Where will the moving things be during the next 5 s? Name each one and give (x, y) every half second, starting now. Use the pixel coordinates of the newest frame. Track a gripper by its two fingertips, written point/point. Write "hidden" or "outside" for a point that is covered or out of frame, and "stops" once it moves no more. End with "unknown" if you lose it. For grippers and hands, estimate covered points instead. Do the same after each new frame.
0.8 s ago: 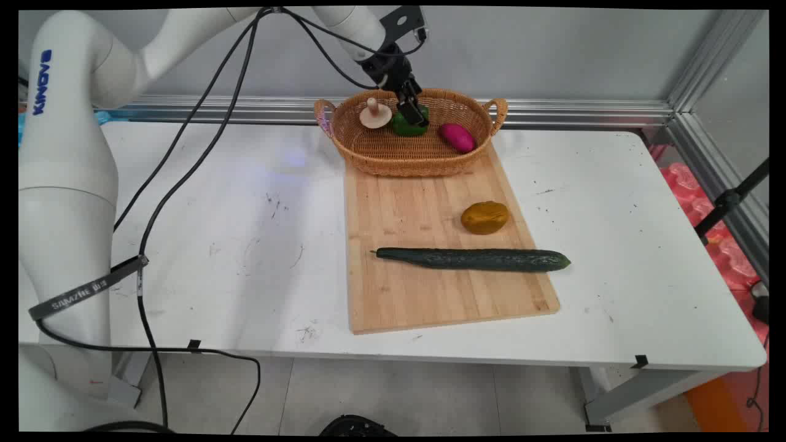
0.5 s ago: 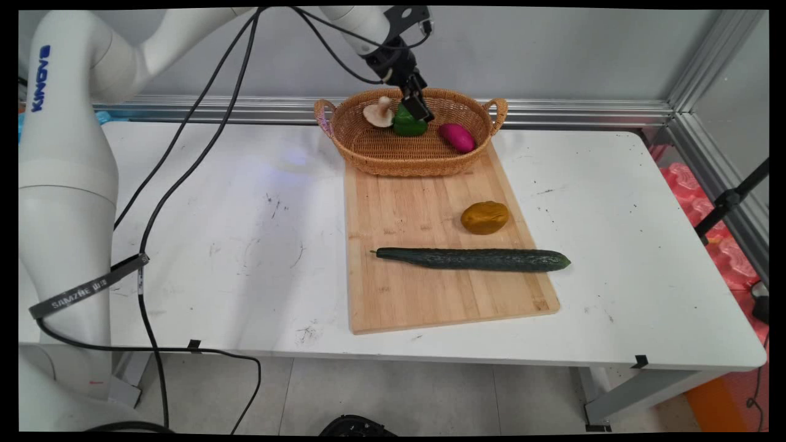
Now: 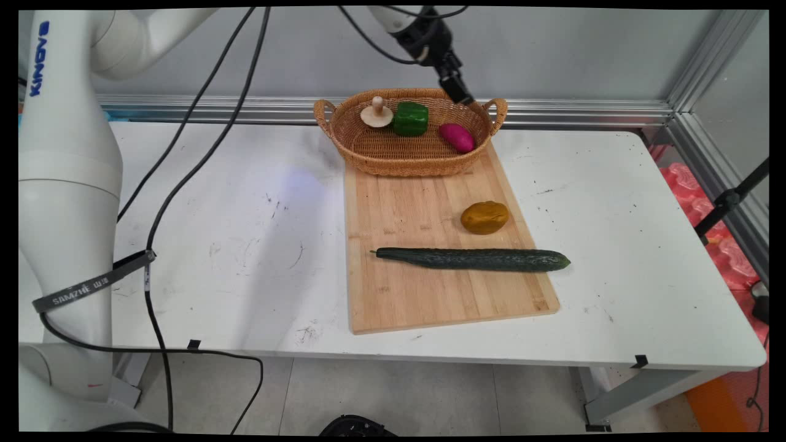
yellow-brown potato: (485, 217) (485, 217) (485, 217) (485, 217) (485, 217) (486, 218) (492, 208) (497, 174) (477, 136) (427, 126) (390, 128)
robot gripper: (462, 102)/(468, 98) (474, 143)/(475, 133) (487, 185)/(483, 167) (487, 213)/(483, 192) (486, 228)/(483, 205) (486, 229)/(484, 209) (492, 218)/(490, 199) (497, 184)/(496, 166) (477, 142)/(477, 127) (426, 133)/(428, 118) (389, 136)/(391, 120)

